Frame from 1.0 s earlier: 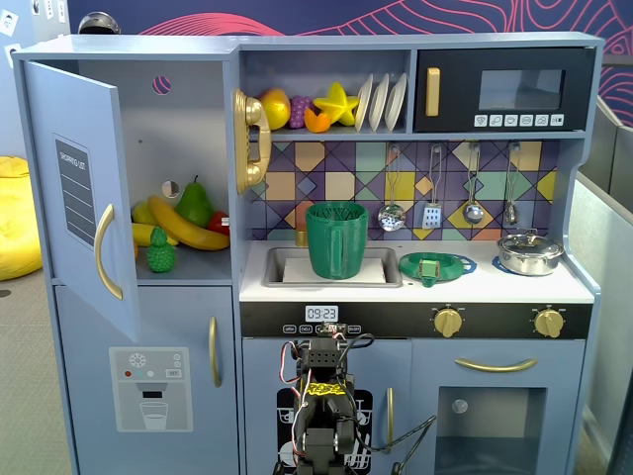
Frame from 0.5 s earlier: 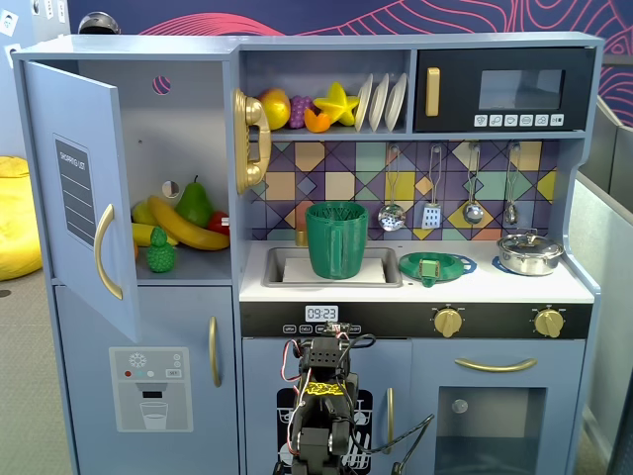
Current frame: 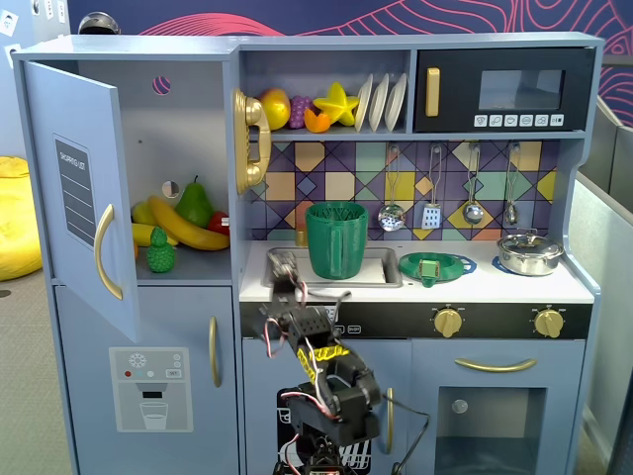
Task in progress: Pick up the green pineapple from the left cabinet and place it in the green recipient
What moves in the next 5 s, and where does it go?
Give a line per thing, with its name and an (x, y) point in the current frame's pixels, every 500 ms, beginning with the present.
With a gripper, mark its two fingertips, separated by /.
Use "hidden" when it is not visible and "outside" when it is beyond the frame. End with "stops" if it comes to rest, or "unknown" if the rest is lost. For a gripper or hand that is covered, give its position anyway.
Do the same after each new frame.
green toy pineapple: (160, 251) (160, 251) (160, 251) (160, 251) (161, 250) (162, 247) (183, 237) (246, 215) (333, 194) hidden hidden
gripper: (269, 318)/(274, 318) (216, 269)/(240, 265) (195, 248)/(219, 239) (182, 237)/(206, 230) (172, 237)/(195, 231) (165, 235)/(186, 229) (170, 227)/(178, 222) (238, 198)/(247, 194) (343, 171)/(351, 171) (342, 168)/(351, 168) (341, 168)/(367, 169)

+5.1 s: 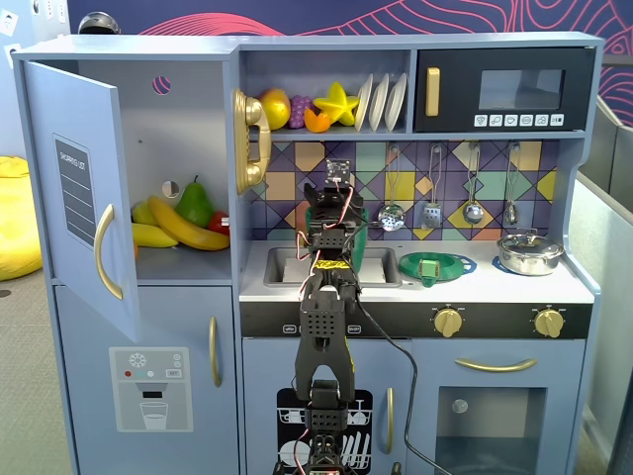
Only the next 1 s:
gripper: (341, 169)/(370, 169) (333, 185)/(364, 185) (332, 311)/(357, 312)

